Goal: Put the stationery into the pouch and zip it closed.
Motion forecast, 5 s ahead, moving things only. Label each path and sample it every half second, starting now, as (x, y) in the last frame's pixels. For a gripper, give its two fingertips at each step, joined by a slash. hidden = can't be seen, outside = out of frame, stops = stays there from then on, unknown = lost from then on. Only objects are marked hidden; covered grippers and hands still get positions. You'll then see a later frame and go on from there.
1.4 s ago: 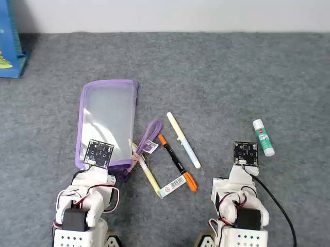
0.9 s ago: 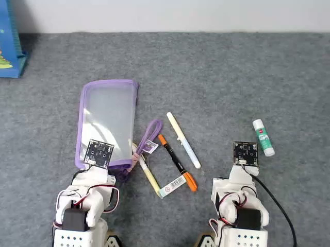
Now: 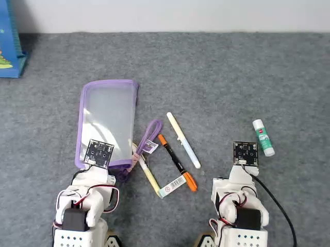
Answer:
translucent purple zipper pouch: (107, 124) (107, 124) (107, 124) (107, 124) (107, 124) (107, 124) (107, 124) (107, 124) (109, 122) (110, 120) (121, 109)
left gripper: (100, 172)/(104, 172) (93, 172)/(97, 172) (87, 171)/(91, 172) (66, 178)/(70, 178) (53, 184)/(57, 183) stops
right gripper: (233, 178)/(237, 178) (233, 178)/(237, 178) (233, 178)/(237, 178) (230, 178)/(236, 176) (216, 180)/(226, 172) (194, 175)/(203, 162) (168, 164)/(174, 149) (143, 153)/(146, 136) (147, 145)/(149, 134) (151, 136)/(152, 132) (184, 123)/(186, 119)

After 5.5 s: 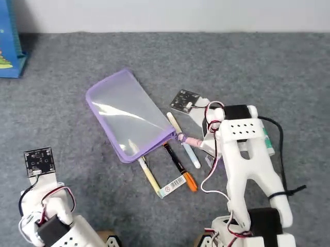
translucent purple zipper pouch: (130, 116) (130, 116) (130, 116) (130, 116) (130, 116) (135, 106) (146, 98) (155, 103) (168, 85) (175, 74) (163, 96)
right gripper: (207, 147)/(209, 143) (193, 147)/(204, 135) (177, 142)/(188, 131) (178, 139)/(185, 132) (179, 137)/(183, 133) (187, 111)/(190, 107) (192, 88)/(195, 84) (182, 79)/(185, 76) (184, 60)/(187, 56) (180, 53)/(182, 49) (160, 92)/(162, 87)

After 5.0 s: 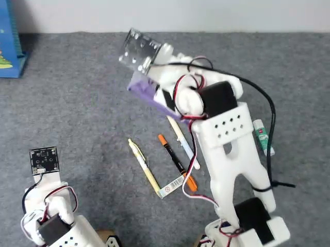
translucent purple zipper pouch: (163, 96) (159, 109) (161, 112) (164, 111) (164, 111) (163, 111) (161, 109) (162, 100) (159, 105) (163, 109) (161, 108)
left gripper: (56, 183)/(59, 182) (57, 169)/(62, 169) (64, 153)/(84, 149) (90, 144)/(117, 146) (115, 133)/(142, 140) (131, 126)/(156, 135) (124, 120)/(149, 129) (124, 122)/(148, 129) (123, 125)/(147, 131) (124, 124)/(144, 131) (124, 123)/(128, 124)
right gripper: (160, 92)/(162, 87) (164, 114)/(167, 110) (167, 123)/(170, 119) (158, 132)/(162, 128) (158, 132)/(162, 128) (158, 132)/(162, 128) (157, 133)/(161, 130) (158, 135)/(162, 131) (158, 137)/(161, 133) (156, 147)/(159, 143) (162, 147)/(165, 143)

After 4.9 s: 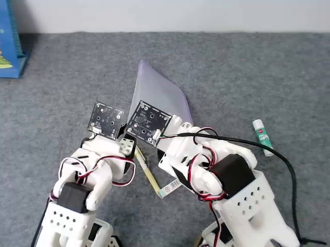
translucent purple zipper pouch: (160, 105) (164, 116) (171, 118) (177, 120) (186, 123) (193, 127) (184, 128) (186, 128) (189, 132) (192, 137) (195, 142)
left gripper: (126, 123)/(130, 125) (117, 122)/(121, 122) (124, 125)/(128, 126) (130, 129)/(135, 130) (133, 131)/(144, 134) (130, 132)/(153, 141) (125, 129)/(149, 138) (122, 124)/(146, 131) (123, 124)/(148, 132) (127, 126)/(151, 136) (131, 129)/(154, 140)
right gripper: (156, 147)/(159, 143) (184, 147)/(188, 143) (189, 151)/(192, 147) (193, 155)/(197, 151) (196, 157)/(200, 153) (197, 158)/(200, 154) (197, 159)/(201, 156) (201, 162)/(205, 158) (201, 167)/(206, 161) (197, 171)/(203, 164) (193, 176)/(200, 168)

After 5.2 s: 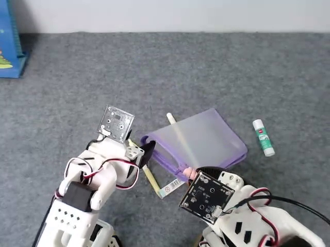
translucent purple zipper pouch: (196, 145) (192, 151) (166, 143) (141, 134) (115, 133) (107, 136) (112, 132) (108, 132) (105, 132) stops
left gripper: (132, 130)/(156, 141) (146, 146)/(154, 151) (122, 143)/(129, 146) (99, 140)/(104, 141) (76, 140)/(81, 141) (69, 142)/(75, 143) (75, 142)/(80, 142) (72, 143)/(77, 143) (68, 143)/(73, 144) stops
right gripper: (191, 178)/(199, 169) (186, 185)/(194, 175) (180, 171)/(187, 164) (175, 158)/(179, 153) (166, 144)/(175, 135) (172, 144)/(189, 127) (196, 144)/(212, 127) (221, 142)/(239, 129) (246, 139)/(266, 131) (252, 135)/(271, 128) (253, 140)/(269, 131)

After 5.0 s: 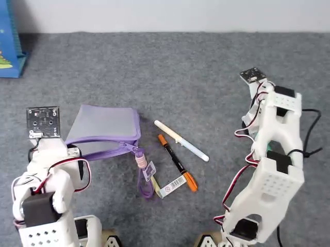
translucent purple zipper pouch: (104, 132) (108, 131) (109, 127) (108, 122) (109, 119) (109, 118) (110, 117) (111, 117) (111, 118) (110, 120) (110, 122)
green and white glue stick: (263, 141) (256, 152) (235, 142) (225, 144) (206, 128) (169, 120) (131, 113) (114, 109) (109, 108) (111, 106) hidden
left gripper: (68, 144)/(72, 144) (71, 143)/(76, 144) (72, 134)/(76, 135) (71, 128)/(75, 129) (73, 126)/(77, 127) (74, 125)/(78, 126) (76, 125)/(80, 126) stops
right gripper: (253, 140)/(269, 131) (244, 152)/(255, 144) (227, 135)/(239, 130) (214, 130)/(228, 125) (196, 116)/(210, 113) (158, 111)/(171, 105) (120, 108)/(131, 98) (102, 104)/(113, 94) (98, 104)/(108, 94) (100, 101)/(110, 92) (105, 101)/(123, 87)

